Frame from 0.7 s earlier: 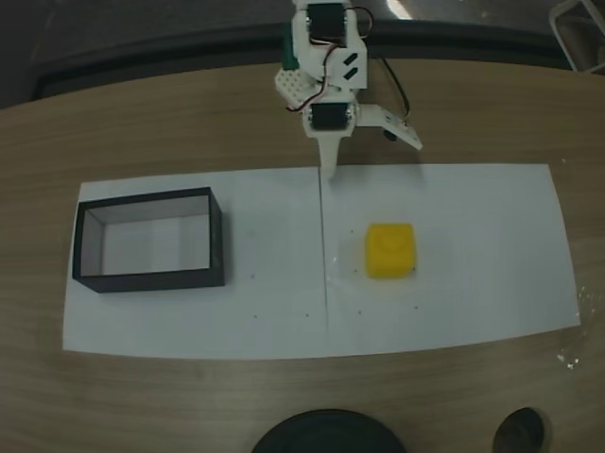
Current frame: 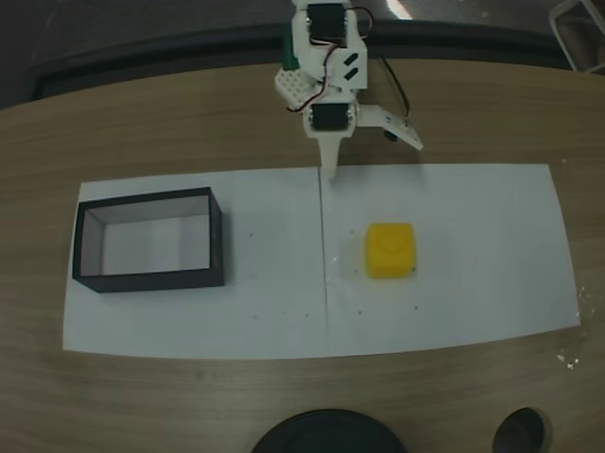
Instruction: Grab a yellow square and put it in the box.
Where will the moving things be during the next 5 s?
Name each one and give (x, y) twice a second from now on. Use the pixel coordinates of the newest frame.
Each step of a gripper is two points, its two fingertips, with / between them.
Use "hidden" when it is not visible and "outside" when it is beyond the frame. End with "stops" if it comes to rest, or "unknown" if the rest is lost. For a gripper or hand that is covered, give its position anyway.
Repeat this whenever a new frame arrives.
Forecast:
yellow block: (390, 250) (390, 250) (390, 250) (390, 250) (390, 250) (349, 246) (248, 225) (121, 199) (137, 226) (137, 231) (138, 238)
white robot gripper: (328, 179)/(327, 170) (368, 187)/(351, 166) (409, 194)/(375, 163) (411, 227)/(382, 189) (405, 266)/(385, 223) (357, 272)/(350, 232) (246, 243)/(257, 213) (104, 210)/(136, 192) (115, 236)/(148, 215) (138, 219)/(172, 200) (211, 168)/(232, 154)

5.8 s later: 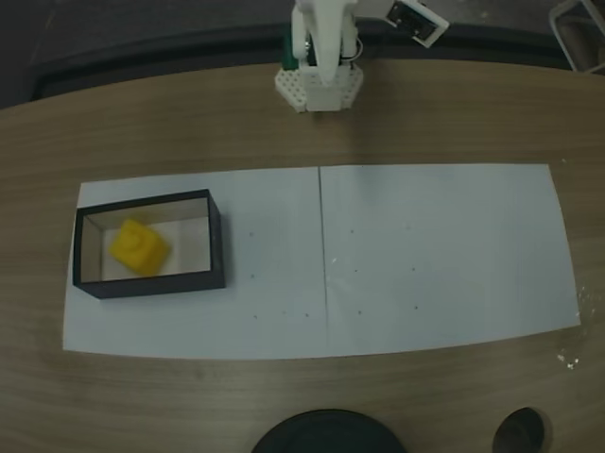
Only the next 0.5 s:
white robot gripper: (327, 86)/(327, 80) (327, 143)/(327, 136)

